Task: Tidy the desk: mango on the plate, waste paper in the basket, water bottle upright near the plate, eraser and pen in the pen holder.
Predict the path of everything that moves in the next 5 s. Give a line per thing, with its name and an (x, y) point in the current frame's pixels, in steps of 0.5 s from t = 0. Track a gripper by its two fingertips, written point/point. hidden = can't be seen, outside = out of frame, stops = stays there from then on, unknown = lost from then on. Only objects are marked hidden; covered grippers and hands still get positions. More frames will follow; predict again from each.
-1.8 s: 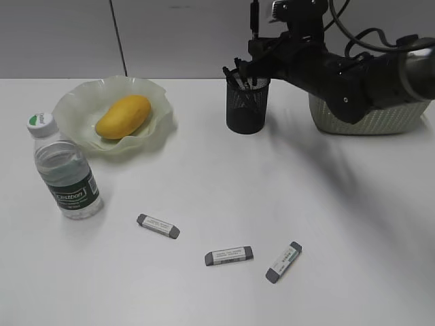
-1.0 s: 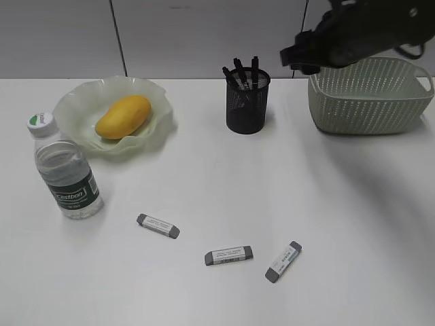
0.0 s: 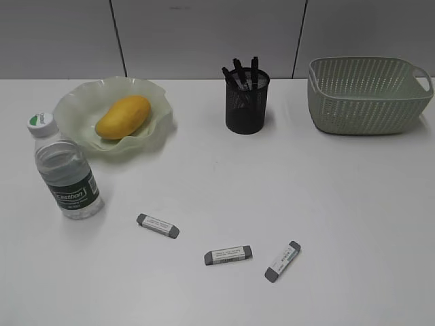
grey and white eraser: (158, 226) (158, 226) (158, 226) (158, 226) (158, 226) (158, 226) (158, 226) (162, 223) (188, 173) (220, 111) (245, 63)
robot's left gripper: outside outside outside outside (72, 212)/(89, 235) (165, 202)/(164, 230) (159, 203)/(156, 222) (163, 221)/(162, 231) (196, 105)/(202, 112) (256, 42)/(264, 45) (231, 63)/(237, 67)

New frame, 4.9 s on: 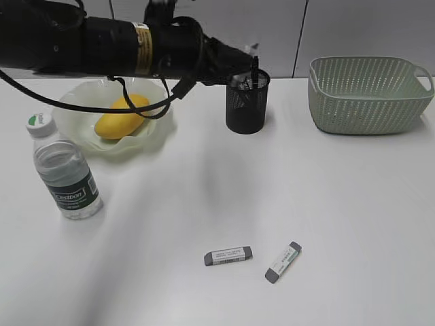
grey and white eraser: (244, 65) (249, 59) (251, 59) (250, 81) (254, 113) stops
robot's left gripper: (242, 62)/(248, 65) (243, 65)/(249, 68) (251, 54)/(257, 57) (240, 55)/(254, 60) (239, 15)/(252, 19) (145, 60)/(157, 62) (14, 73)/(31, 82) outside outside stops

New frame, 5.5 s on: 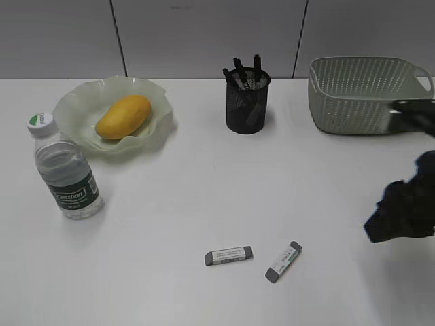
grey and white eraser: (228, 255) (228, 255) (228, 255) (218, 214) (208, 174) (231, 107) (248, 67) (246, 89) (247, 113) stops
robot's right gripper: (377, 231)/(401, 225) (244, 225)/(251, 199) (226, 255)/(226, 225) (227, 265)/(226, 237) (212, 228)/(214, 218) (260, 45)/(270, 43) (245, 56)/(254, 55) (240, 68)/(259, 65) (286, 134)/(301, 127) outside outside

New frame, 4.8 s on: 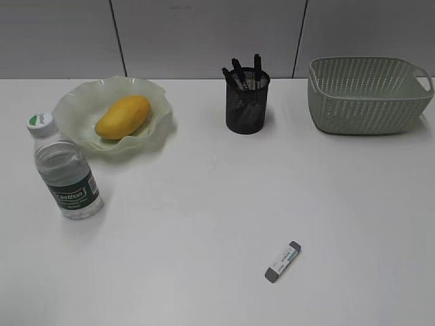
grey and white eraser: (283, 261) (283, 261) (283, 261) (283, 261) (281, 261) (273, 205) (263, 130) (253, 55) (247, 103) (246, 110) (246, 110)
robot's left gripper: outside outside/(20, 204) (208, 201)/(227, 221) (270, 222)/(294, 243) (274, 250)/(294, 271) (282, 174)/(290, 180) (251, 31)/(258, 33) (252, 52)/(259, 55) (234, 52)/(251, 55) (194, 65)/(207, 70) (19, 134)/(37, 143)

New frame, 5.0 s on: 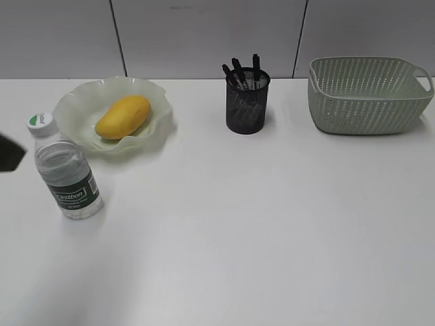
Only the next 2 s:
robot's left gripper: outside/(16, 155) outside stops

